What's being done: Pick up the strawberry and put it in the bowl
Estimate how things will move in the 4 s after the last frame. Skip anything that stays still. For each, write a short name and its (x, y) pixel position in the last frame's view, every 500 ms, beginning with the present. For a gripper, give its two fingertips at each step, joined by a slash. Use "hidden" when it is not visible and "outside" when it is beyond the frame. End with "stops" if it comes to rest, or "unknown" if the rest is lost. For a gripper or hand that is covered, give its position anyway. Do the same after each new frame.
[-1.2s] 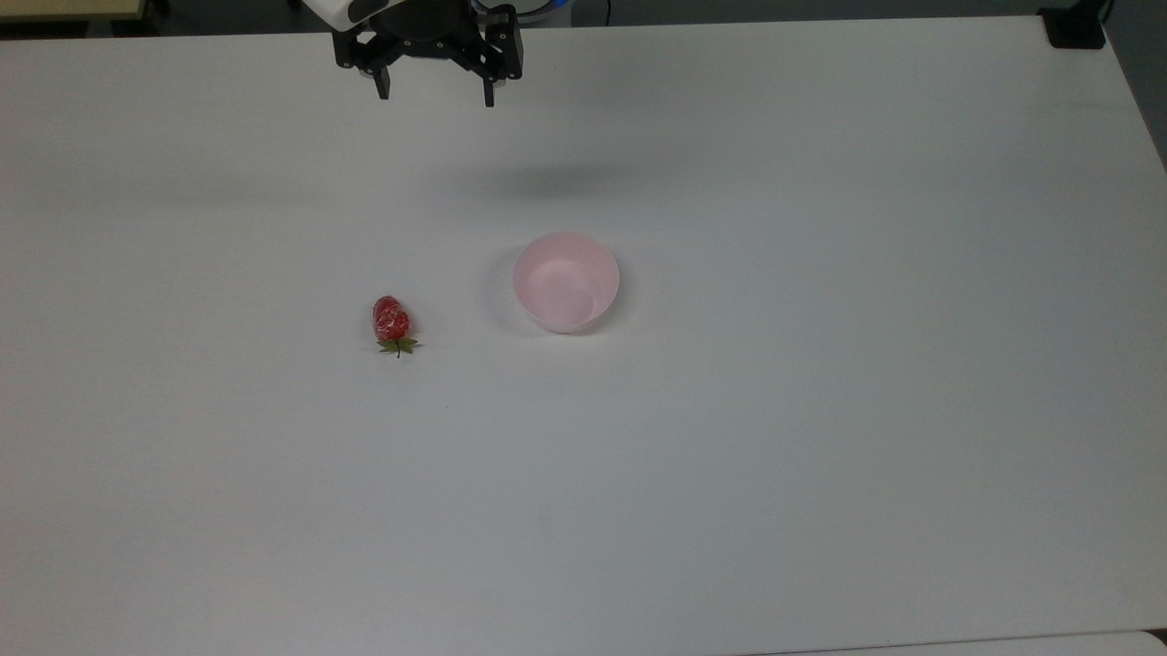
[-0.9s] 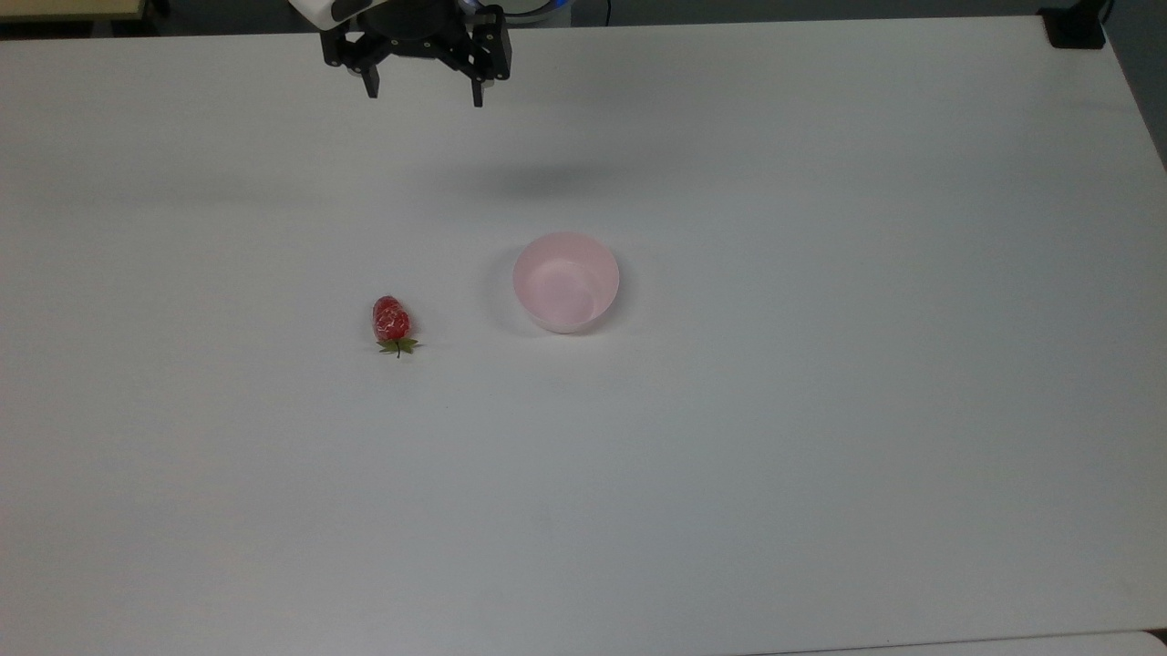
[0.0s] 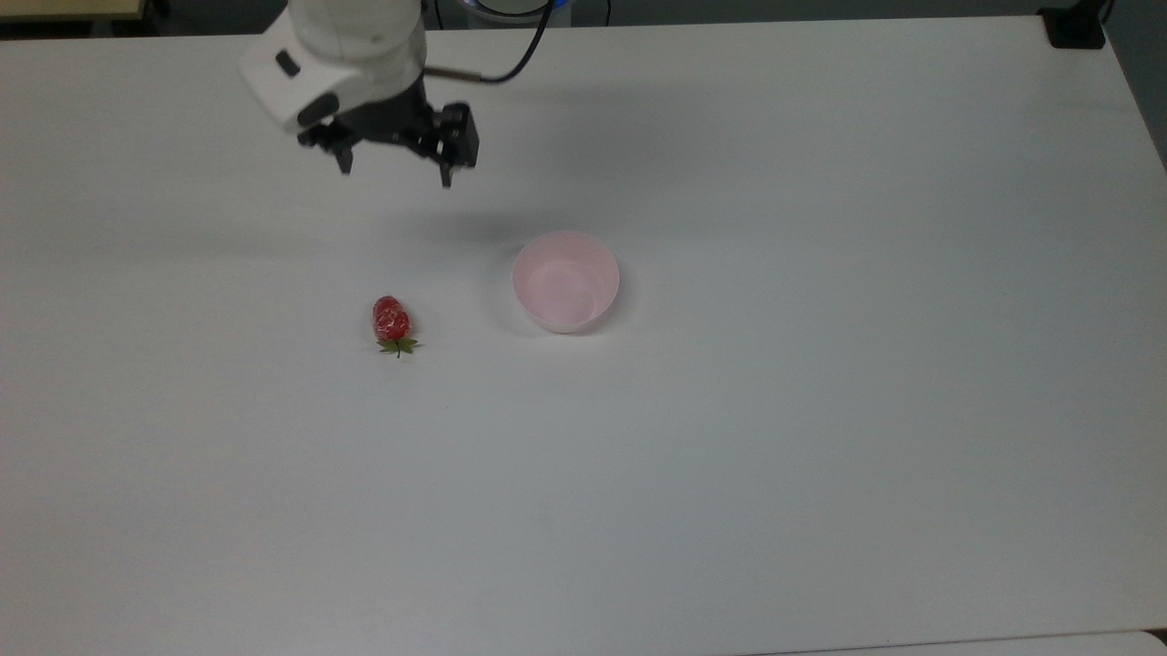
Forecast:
red strawberry: (392, 324) (392, 324) (392, 324) (396, 325) (391, 326) (394, 318) (463, 299) (564, 276) (578, 292)
gripper: (356, 159)/(446, 170) (304, 273)/(388, 262) (349, 328)/(425, 311) (380, 337)/(432, 325) (376, 336)/(414, 328) (373, 331)/(407, 324) (480, 293)/(513, 284) (549, 283)/(586, 274) (523, 214)/(609, 222)

